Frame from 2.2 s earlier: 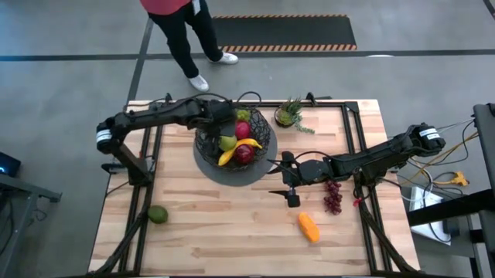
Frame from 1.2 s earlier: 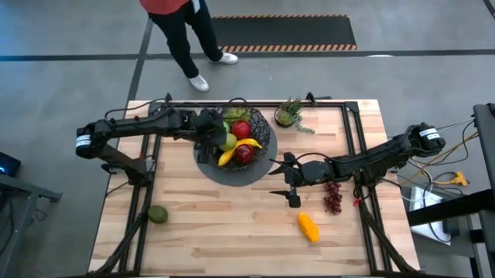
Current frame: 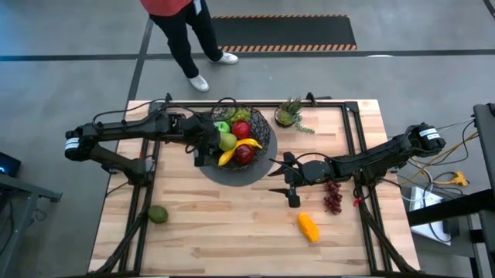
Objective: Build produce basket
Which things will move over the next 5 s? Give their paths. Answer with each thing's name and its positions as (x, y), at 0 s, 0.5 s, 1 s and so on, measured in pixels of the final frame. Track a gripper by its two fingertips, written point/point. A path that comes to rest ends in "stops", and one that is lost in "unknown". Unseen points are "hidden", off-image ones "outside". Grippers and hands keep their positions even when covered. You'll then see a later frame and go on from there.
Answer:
green avocado: (158, 214) (158, 214) (158, 214) (158, 214) hidden hidden hidden hidden hidden (225, 190) (232, 184)
robot's left gripper: (217, 138)/(217, 148) (216, 151)/(217, 161) (179, 189)/(185, 197) (157, 217)/(160, 227) (158, 212)/(156, 226) (162, 204)/(158, 221) (159, 207)/(159, 225) (160, 207)/(159, 222) (195, 192)/(197, 207) (225, 183)/(225, 200) (228, 175)/(230, 192)
robot's right gripper: (269, 189)/(268, 177) (269, 189)/(268, 177) (269, 189)/(267, 177) (269, 189)/(267, 177) (269, 190)/(267, 177) (269, 190)/(267, 177) (269, 190)/(267, 177) (269, 190)/(267, 178) (267, 190)/(266, 177) (255, 193)/(254, 180) (245, 193)/(245, 175)

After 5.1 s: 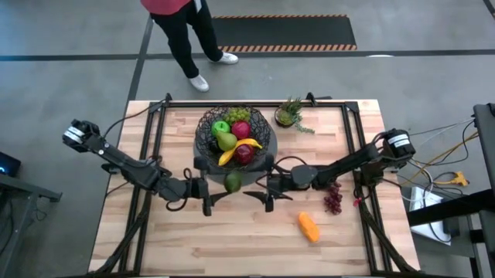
green avocado: (233, 182) (239, 181) (241, 181) (243, 177) (248, 166) (253, 156) (255, 148) (255, 142) (255, 137) stops
robot's left gripper: (229, 174)/(231, 191) (236, 172)/(239, 188) (236, 170)/(239, 189) (236, 170)/(239, 189) (235, 169)/(238, 189) (228, 158)/(233, 180) (214, 147)/(222, 169) (213, 147)/(221, 168) (214, 146)/(223, 167) (220, 138)/(231, 156) (221, 130)/(227, 143)
robot's right gripper: (244, 190)/(244, 171) (241, 190)/(241, 170) (241, 188)/(241, 170) (241, 188)/(241, 172) (242, 188)/(241, 172) (248, 173)/(250, 158) (257, 144)/(264, 131) (255, 138)/(263, 125) (255, 139)/(263, 125) (254, 164)/(258, 147) (262, 177)/(265, 160)

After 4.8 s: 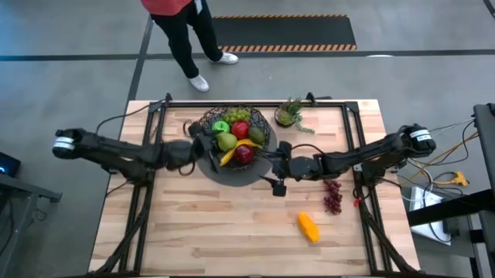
robot's left gripper: (223, 130)/(231, 146) (214, 128)/(219, 138) (218, 125)/(223, 134) (218, 127)/(223, 136) (219, 131)/(219, 132) (225, 131)/(225, 131) (227, 133)/(227, 133) (231, 136)/(231, 136) (227, 131)/(227, 131) (227, 134)/(228, 135) (227, 132)/(228, 139)

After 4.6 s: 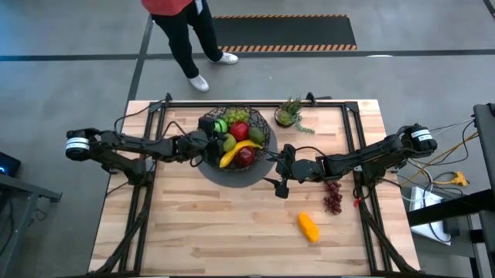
robot's left gripper: (227, 134)/(227, 137) (227, 131)/(228, 138) (228, 130)/(229, 136) (227, 141)/(227, 141) (230, 147)/(230, 147) (229, 149)/(229, 149) (227, 148)/(227, 148) (227, 147)/(227, 147) (233, 141)/(233, 141) (232, 146)/(232, 146) (233, 145)/(233, 145)
robot's right gripper: (263, 177)/(266, 161) (263, 177)/(266, 161) (263, 177)/(266, 161) (263, 177)/(266, 161) (262, 177)/(266, 161) (262, 177)/(266, 161) (262, 177)/(266, 161) (262, 177)/(266, 161) (262, 177)/(265, 161) (264, 187)/(265, 171) (283, 214)/(288, 200)

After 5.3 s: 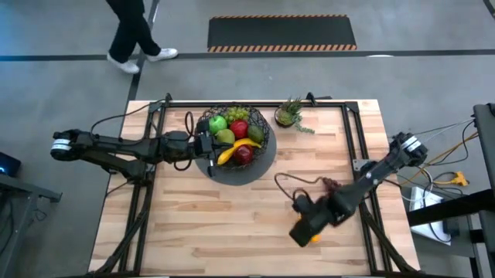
orange oblong fruit: (309, 227) (309, 227) hidden hidden (287, 193) (269, 177) (239, 159) (231, 146) (229, 143) (227, 151) (226, 158)
robot's left gripper: (233, 145)/(233, 145) (233, 145)/(233, 145) (233, 145)/(233, 145) (232, 146)/(232, 146) (229, 149)/(229, 149) (220, 149)/(220, 149) (205, 141)/(205, 141) (199, 141)/(199, 141) stops
robot's right gripper: (297, 233)/(307, 221) (306, 236)/(317, 222) (301, 239)/(311, 225) (302, 236)/(308, 226) (295, 218)/(300, 210) (268, 172)/(275, 163) (231, 162)/(234, 152) (227, 147)/(230, 137) (225, 147)/(229, 138) (220, 150)/(225, 138) (221, 149)/(227, 135)

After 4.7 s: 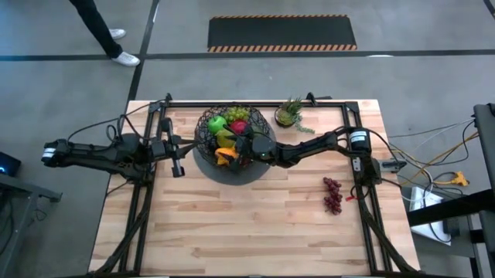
red grape bunch: (333, 196) (333, 196) (333, 196) (333, 196) (332, 196) (332, 197) (331, 197) (319, 192) (299, 183) (279, 166) (259, 150)
robot's right gripper: (219, 151)/(225, 137) (227, 152)/(232, 138) (270, 173)/(279, 164) (323, 198)/(337, 192) (333, 203)/(346, 197) (329, 204)/(338, 200) (332, 203)/(333, 202) (327, 201)/(328, 200) (302, 179)/(303, 179) (279, 153)/(280, 152) (257, 130)/(258, 129)

